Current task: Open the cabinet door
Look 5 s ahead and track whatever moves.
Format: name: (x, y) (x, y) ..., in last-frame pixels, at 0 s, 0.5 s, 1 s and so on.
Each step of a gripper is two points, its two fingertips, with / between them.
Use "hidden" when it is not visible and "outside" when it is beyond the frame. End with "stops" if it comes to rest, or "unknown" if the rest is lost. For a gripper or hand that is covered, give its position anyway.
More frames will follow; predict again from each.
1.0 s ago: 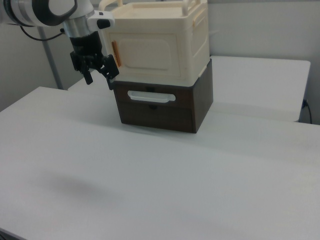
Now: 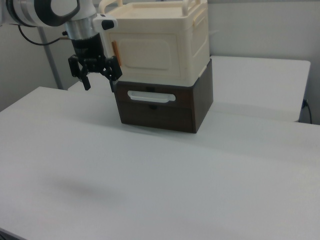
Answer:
gripper: (114, 91)/(90, 89) (106, 81)/(89, 78) (111, 64)/(95, 61) (119, 53)/(108, 50) (121, 44)/(110, 41) (118, 43)/(109, 41) (119, 45)/(110, 43) (119, 46)/(110, 44) (117, 46)/(112, 46) (116, 46)/(113, 46) (114, 49)/(110, 49)

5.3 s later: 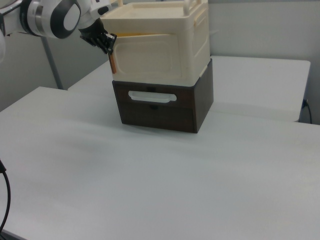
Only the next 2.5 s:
cream cabinet door with orange handle: (145, 56) (146, 59) (153, 63) (164, 67) (175, 71) (179, 71)
gripper: (111, 53)/(108, 52) (117, 64)/(108, 62) (139, 77)/(117, 72) (167, 94)/(144, 86) (174, 93)/(150, 85) (142, 82)/(119, 75)

